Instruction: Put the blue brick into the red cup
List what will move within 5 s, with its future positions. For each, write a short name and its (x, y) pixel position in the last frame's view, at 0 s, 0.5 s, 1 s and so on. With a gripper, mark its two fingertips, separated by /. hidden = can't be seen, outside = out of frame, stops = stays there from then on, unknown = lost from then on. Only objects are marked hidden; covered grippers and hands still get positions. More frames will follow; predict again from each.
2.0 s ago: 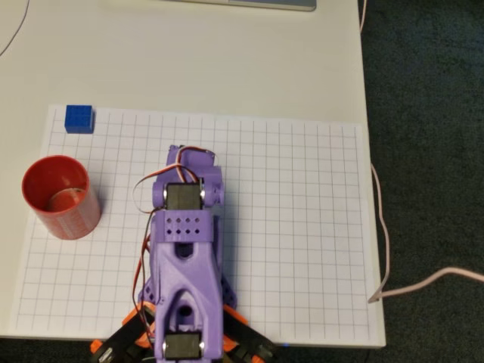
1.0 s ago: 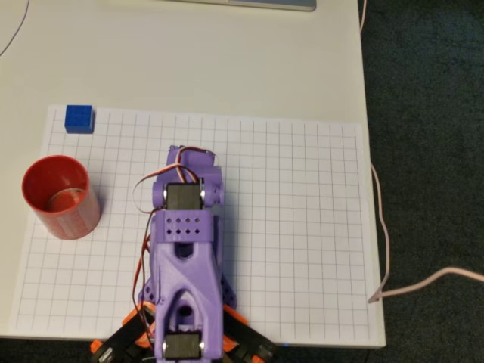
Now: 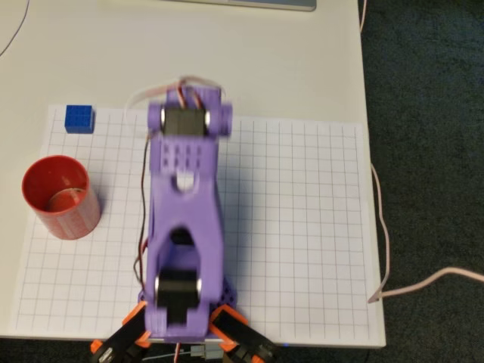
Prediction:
gripper: (197, 126)/(197, 126) (178, 100)/(178, 100) (109, 102)/(109, 102) (62, 119)/(62, 119) (68, 88)/(68, 88) (76, 101)/(76, 101) (65, 100)/(65, 100) (66, 106)/(66, 106) (60, 116)/(60, 114) (72, 117)/(76, 53) (75, 121)/(84, 56)

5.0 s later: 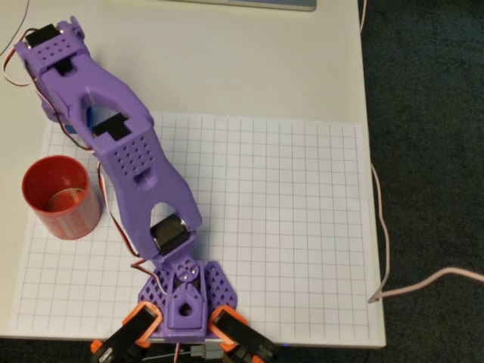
blue brick: (79, 119) (80, 119) (81, 122) (81, 124) (82, 123) hidden hidden hidden hidden hidden (60, 201)
gripper: (75, 121)/(84, 56) (82, 131)/(91, 69) (72, 144)/(77, 82) (78, 143)/(79, 124) (81, 139)/(82, 123) (90, 36)/(89, 14) (75, 71)/(68, 47) (17, 174)/(0, 154) (65, 185)/(51, 164) (65, 193)/(51, 172) (59, 191)/(12, 110)

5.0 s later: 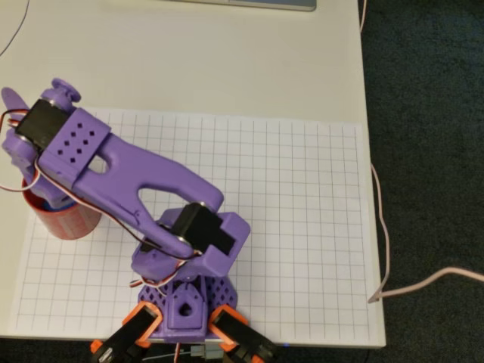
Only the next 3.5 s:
gripper: (59, 191)/(12, 110) (63, 194)/(29, 139) (61, 192)/(61, 192) (128, 70)/(128, 70) (244, 26)/(244, 26) (201, 75)/(201, 75) (198, 141)/(198, 141) (196, 171)/(196, 171)

